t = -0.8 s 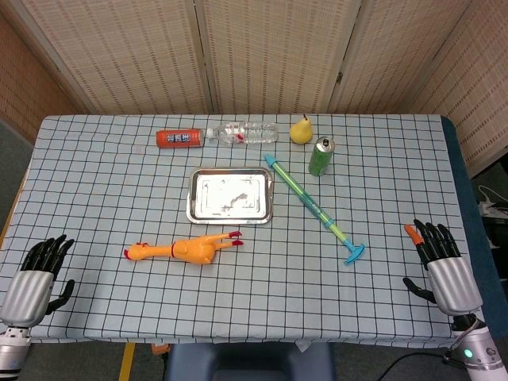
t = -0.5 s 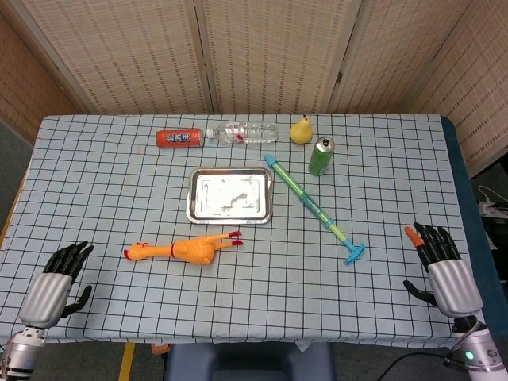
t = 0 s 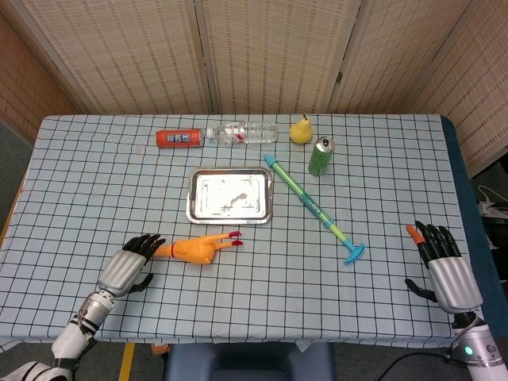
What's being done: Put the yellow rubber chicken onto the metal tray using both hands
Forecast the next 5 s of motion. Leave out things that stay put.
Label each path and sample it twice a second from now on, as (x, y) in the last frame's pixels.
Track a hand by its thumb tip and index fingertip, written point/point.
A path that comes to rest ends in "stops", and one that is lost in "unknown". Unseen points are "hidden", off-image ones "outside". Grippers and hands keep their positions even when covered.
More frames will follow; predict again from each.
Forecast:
yellow rubber chicken: (187, 249) (187, 249) (191, 246) (212, 256) (229, 261) (236, 257) (234, 257) (233, 258) (233, 255) (236, 252) (234, 250)
left robot hand: (152, 275)/(165, 240) (167, 266)/(179, 233) (175, 255)/(183, 237) (193, 265)/(202, 247) (209, 269)/(218, 251) (217, 264)/(226, 247) (216, 263)/(226, 246) (214, 262)/(225, 246) (214, 260)/(224, 245) (217, 258)/(226, 243) (215, 255)/(224, 240)
right robot hand: (406, 279)/(407, 225) (410, 277)/(412, 223) (410, 277)/(412, 223) (353, 274)/(342, 219) (300, 274)/(280, 220) (265, 278)/(243, 228) (261, 273)/(245, 238) (259, 270)/(248, 246) (262, 269)/(245, 231) (258, 272)/(239, 223) (250, 266)/(239, 236)

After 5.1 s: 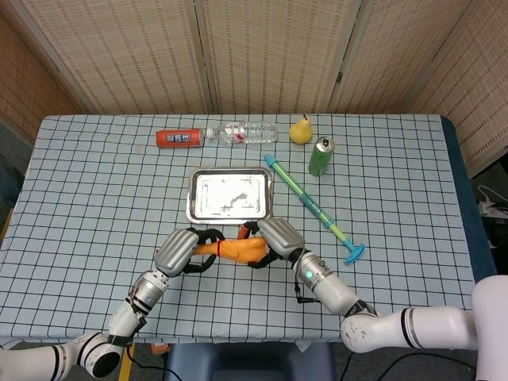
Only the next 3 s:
yellow rubber chicken: (233, 249) (233, 248) (229, 247) (230, 214) (233, 199) (232, 204) (232, 204)
left robot hand: (214, 255)/(224, 240) (214, 254)/(223, 239) (206, 249)/(214, 237) (210, 218)/(214, 206) (215, 205)/(221, 182) (221, 209)/(230, 172) (144, 264)/(152, 226)
right robot hand: (248, 264)/(240, 239) (248, 264)/(240, 238) (274, 262)/(254, 207) (341, 262)/(329, 204) (350, 258)/(341, 202) (357, 261)/(347, 204) (401, 277)/(403, 221)

